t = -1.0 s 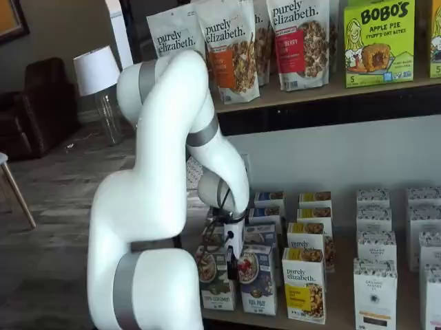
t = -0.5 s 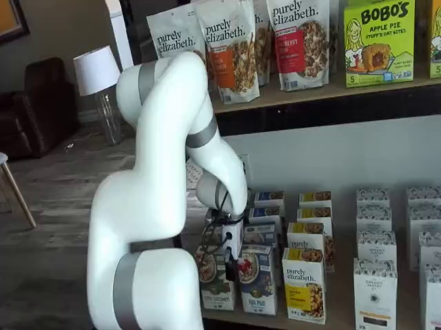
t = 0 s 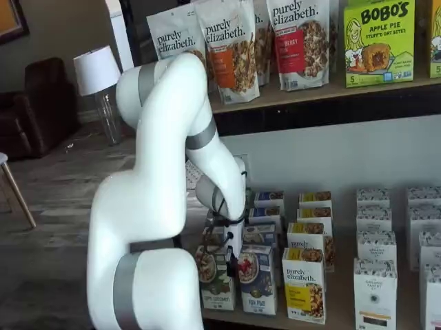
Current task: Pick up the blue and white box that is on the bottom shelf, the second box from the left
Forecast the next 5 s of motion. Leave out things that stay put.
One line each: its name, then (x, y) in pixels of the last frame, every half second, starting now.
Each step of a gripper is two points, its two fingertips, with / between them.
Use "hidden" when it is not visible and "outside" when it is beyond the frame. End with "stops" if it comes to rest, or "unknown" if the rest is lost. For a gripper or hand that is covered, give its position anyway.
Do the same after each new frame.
gripper: (232, 274)/(238, 251) (234, 269)/(240, 247) (237, 265)/(242, 243) (239, 263)/(245, 241) (241, 263)/(246, 241) (242, 263)/(247, 240) (244, 262)/(248, 240) (245, 261)/(250, 239) (247, 261)/(251, 240) (248, 264)/(252, 243) (248, 268)/(252, 247)

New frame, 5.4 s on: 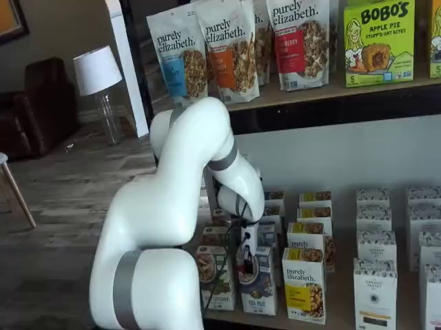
blue and white Flax Plus box: (258, 280) (257, 281) (257, 281) (257, 281) (257, 281) (256, 281) (254, 284) (250, 288) (246, 288) (242, 287) (239, 285)
gripper: (249, 270)/(253, 249) (249, 271)/(253, 251) (250, 270)/(253, 254) (249, 270)/(253, 254) (249, 269)/(252, 256) (249, 269)/(252, 258) (247, 271)/(250, 260) (242, 275)/(245, 264) (236, 278)/(239, 265) (230, 275)/(234, 263) (228, 273)/(231, 260)

